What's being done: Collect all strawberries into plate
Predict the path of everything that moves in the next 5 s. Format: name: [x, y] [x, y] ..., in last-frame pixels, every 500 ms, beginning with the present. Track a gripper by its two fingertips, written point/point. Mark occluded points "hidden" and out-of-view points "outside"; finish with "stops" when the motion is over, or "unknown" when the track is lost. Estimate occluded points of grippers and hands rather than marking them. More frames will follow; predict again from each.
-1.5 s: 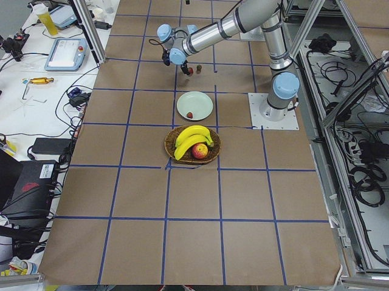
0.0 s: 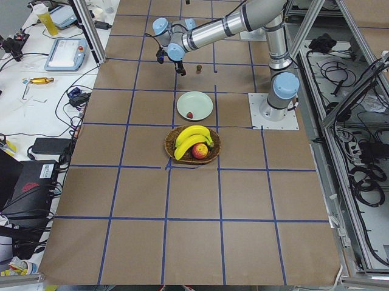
red strawberry: [183, 72] [181, 86] [186, 105] [186, 109] stops
strawberry with green top: [199, 68] [199, 68] hidden hidden hidden [199, 68] [199, 68] [199, 68] [197, 73] [195, 81] [192, 90]
robot's left gripper: [184, 75]/[184, 71] [182, 92]/[183, 88] [187, 105]/[189, 101] [187, 102]/[190, 93] [190, 81]/[190, 70] [198, 69]/[197, 58] [202, 70]/[200, 58] [202, 72]/[200, 62] [198, 72]/[198, 68] [190, 74]/[189, 70] [190, 90]/[191, 86]

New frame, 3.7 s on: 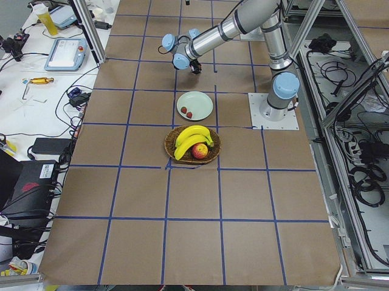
strawberry with green top: [199, 68] [196, 76] [194, 85] [191, 94] [204, 105] stops
robot's left gripper: [201, 72]/[200, 65] [194, 73]/[194, 69] [189, 80]/[189, 75] [192, 98]/[194, 94] [192, 103]/[195, 94] [186, 101]/[190, 90] [176, 94]/[179, 83] [171, 86]/[172, 74] [177, 63]/[177, 52] [186, 48]/[186, 37] [188, 47]/[189, 35]

